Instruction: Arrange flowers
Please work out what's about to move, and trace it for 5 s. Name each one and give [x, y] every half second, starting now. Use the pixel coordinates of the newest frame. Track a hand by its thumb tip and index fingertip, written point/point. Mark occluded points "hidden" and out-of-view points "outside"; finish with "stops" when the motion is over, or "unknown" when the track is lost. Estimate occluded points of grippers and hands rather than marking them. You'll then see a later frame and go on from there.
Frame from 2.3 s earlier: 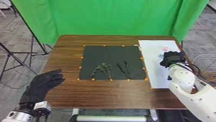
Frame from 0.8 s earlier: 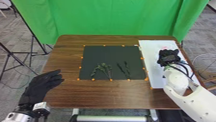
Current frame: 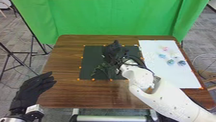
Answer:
white flower: [104, 56] [90, 64] [87, 67] [89, 71] [87, 72] [85, 73] [85, 74] [85, 75] stops
left hand: [48, 85]/[56, 82] [49, 83]/[57, 80] [52, 79]/[60, 76] [52, 79]/[61, 75] [53, 78]/[62, 75] [54, 78]/[62, 75] [53, 78]/[62, 75] [53, 78]/[62, 74] [53, 78]/[61, 75] stops
right hand: [104, 58]/[104, 54] [91, 65]/[89, 61] [87, 69]/[86, 64] [89, 72]/[88, 68] [88, 73]/[85, 69] [86, 74]/[83, 70] [86, 76]/[83, 71] [86, 77]/[82, 72] [88, 78]/[85, 71] [89, 78]/[85, 69] [86, 79]/[82, 70]

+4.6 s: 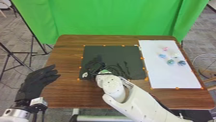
white flower: [85, 75] [84, 76] hidden hidden hidden hidden [90, 74] stops
left hand: [52, 79]/[60, 75] [52, 80]/[61, 76] [52, 80]/[61, 77] [52, 80]/[60, 77] [52, 80]/[60, 77] [50, 82]/[59, 79] [50, 84]/[59, 80] [52, 83]/[60, 80] [53, 83]/[62, 79] stops
right hand: [89, 78]/[84, 69] [85, 79]/[81, 70] [80, 86]/[77, 75] [79, 87]/[78, 74] [82, 84]/[81, 71] [88, 74]/[87, 62] [119, 58]/[121, 48] [161, 52]/[167, 44] [168, 58]/[175, 51] [166, 61]/[172, 54] [166, 63]/[172, 56]

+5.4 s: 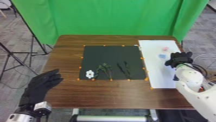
pale teal flower: hidden hidden hidden [129, 47] [115, 51] [100, 55] [97, 59] stops
left hand: [55, 82]/[63, 79] [55, 82]/[64, 79] [55, 82]/[64, 78] [53, 81]/[62, 78] [53, 79]/[62, 76] [54, 77]/[63, 74] [56, 76]/[65, 72] [57, 76]/[66, 73] [57, 77]/[66, 73] [54, 79]/[63, 76] [53, 81]/[62, 78]
right hand: [165, 64]/[171, 58] [165, 64]/[168, 58] [163, 62]/[165, 56] [136, 52]/[136, 47] [115, 54]/[115, 48] [101, 58]/[100, 53] [98, 62]/[98, 56] [96, 61]/[98, 54] [94, 60]/[96, 52] [96, 53]/[98, 44] [131, 57]/[136, 49]

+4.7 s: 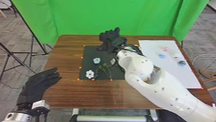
left hand: [53, 81]/[62, 77] [54, 81]/[62, 78] [55, 82]/[64, 79] stops
right hand: [97, 49]/[101, 39] [153, 63]/[160, 55] [171, 64]/[178, 58] [177, 63]/[185, 57] [173, 64]/[180, 58] [177, 64]/[184, 58] [178, 66]/[184, 60] [178, 68]/[184, 62] [180, 68]/[183, 63] [176, 64]/[179, 59] [164, 56]/[167, 49]

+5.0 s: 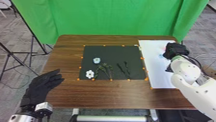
left hand: [56, 82]/[64, 79] [55, 82]/[64, 78] [54, 80]/[62, 77] [55, 78]/[64, 75] [55, 78]/[64, 75] [56, 79]/[64, 75] [53, 78]/[62, 74] [49, 79]/[58, 76] [48, 82]/[57, 78] [50, 83]/[59, 80] [52, 83]/[61, 79]
right hand: [164, 56]/[167, 49] [125, 50]/[126, 44] [101, 57]/[101, 52] [102, 63]/[101, 57] [102, 65]/[101, 59] [102, 66]/[101, 59] [101, 66]/[100, 58] [102, 61]/[101, 52] [119, 51]/[120, 41] [149, 46]/[153, 39] [158, 55]/[162, 48]

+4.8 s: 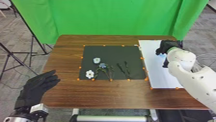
light blue flower: [162, 56] hidden hidden hidden hidden hidden hidden hidden [110, 66] stops
right hand: [157, 54]/[161, 47] [159, 56]/[162, 50] [161, 59]/[163, 54] [162, 58]/[164, 52] [149, 53]/[151, 48] [120, 55]/[120, 49] [108, 62]/[107, 57] [107, 66]/[106, 60] [106, 67]/[105, 60] [104, 61]/[104, 53] [124, 59]/[126, 51]

